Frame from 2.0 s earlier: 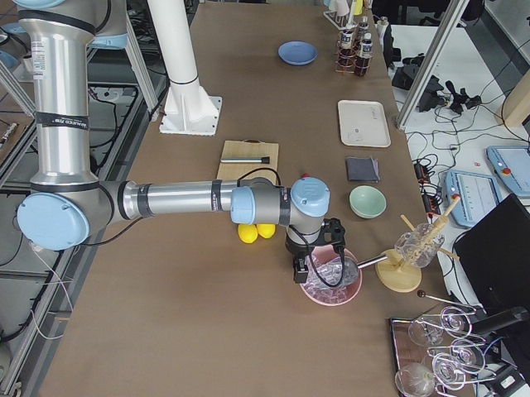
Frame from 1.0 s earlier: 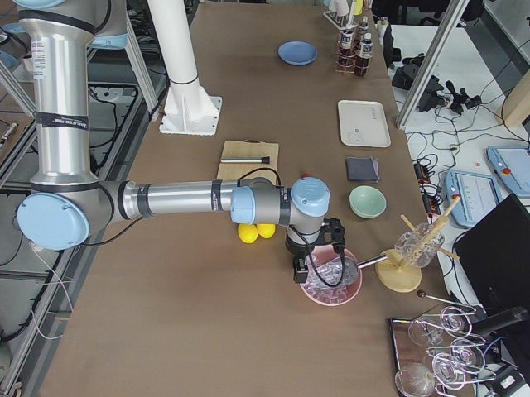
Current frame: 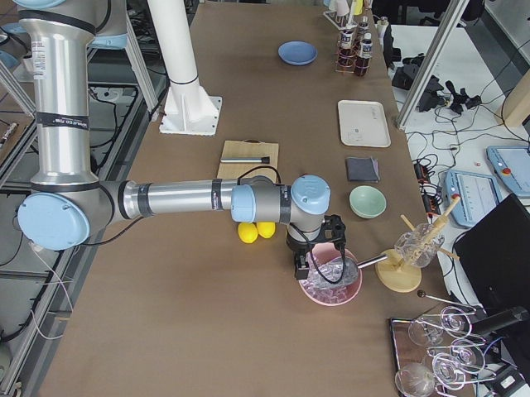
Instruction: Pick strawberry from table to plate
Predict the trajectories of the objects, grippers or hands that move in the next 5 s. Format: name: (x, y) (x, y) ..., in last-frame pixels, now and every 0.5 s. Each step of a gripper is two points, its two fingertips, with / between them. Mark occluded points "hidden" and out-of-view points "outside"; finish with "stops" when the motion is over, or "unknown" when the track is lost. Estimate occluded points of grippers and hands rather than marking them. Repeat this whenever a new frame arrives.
blue plate: (297, 53) (297, 53) (297, 53) (297, 53) (299, 54) (300, 55) (301, 55) (305, 56) (309, 58) (307, 75) (305, 91)
robot's left gripper: outside outside outside/(315, 4) (311, 21)/(309, 26) (306, 38)/(304, 43) (304, 42)/(303, 45) (304, 44)/(304, 44) (307, 44)/(307, 44) (310, 46)/(310, 46) (306, 63)/(306, 64) (304, 83)/(304, 83)
robot's right gripper: (295, 246)/(298, 274) (309, 227)/(317, 255) (320, 204)/(326, 230) (320, 199)/(325, 224) (319, 200)/(324, 225) (319, 200)/(324, 225) (319, 201)/(324, 226) (319, 201)/(324, 226) (319, 201)/(325, 226) (322, 195)/(327, 219) (324, 182)/(325, 204)

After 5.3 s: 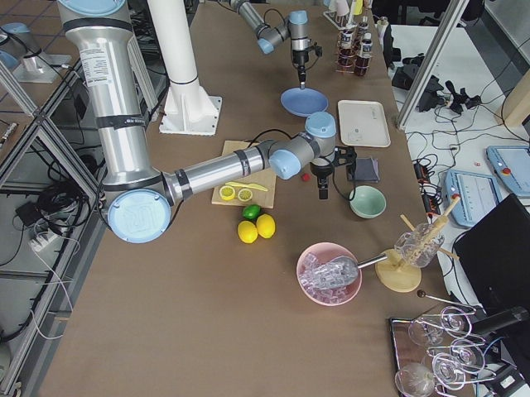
blue plate: (304, 102) (302, 107) (300, 111) stops
robot's left gripper: (301, 93)/(301, 93) (297, 99)/(297, 99) (296, 99)/(296, 100) (297, 91)/(297, 95) (304, 72)/(304, 76) (305, 68)/(305, 73) (305, 68)/(305, 72) (305, 68)/(305, 72) (310, 59)/(310, 63) (321, 18)/(321, 23) outside
robot's right gripper: (322, 175)/(323, 196) (320, 172)/(321, 192) (319, 172)/(320, 192) (317, 166)/(317, 185) (311, 163)/(310, 179) (305, 166)/(304, 180) (308, 170)/(307, 183) (307, 172)/(307, 183) (305, 175)/(305, 182) (306, 167)/(306, 172) (306, 143)/(305, 149)

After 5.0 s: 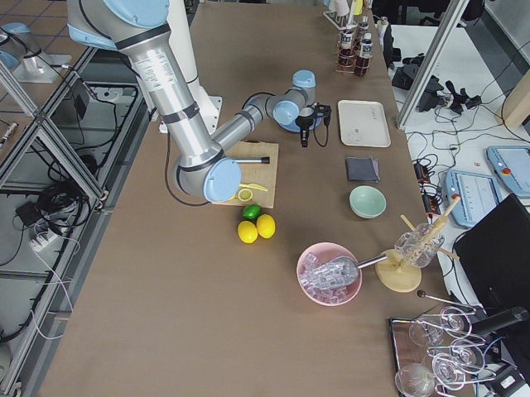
robot's right gripper: (305, 141)/(305, 147) (295, 117)/(295, 122) (295, 111)/(294, 115) (298, 116)/(297, 120) (298, 117)/(297, 121) (299, 109)/(298, 119) (310, 103)/(309, 116) (334, 121)/(335, 136) (336, 165)/(340, 185) (326, 212)/(332, 238) (312, 242)/(318, 270)

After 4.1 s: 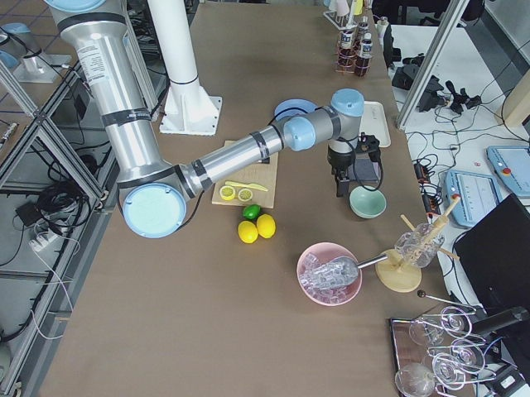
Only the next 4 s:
robot's right gripper: (335, 174)/(340, 194) (323, 219)/(330, 245) (312, 243)/(317, 271) stops

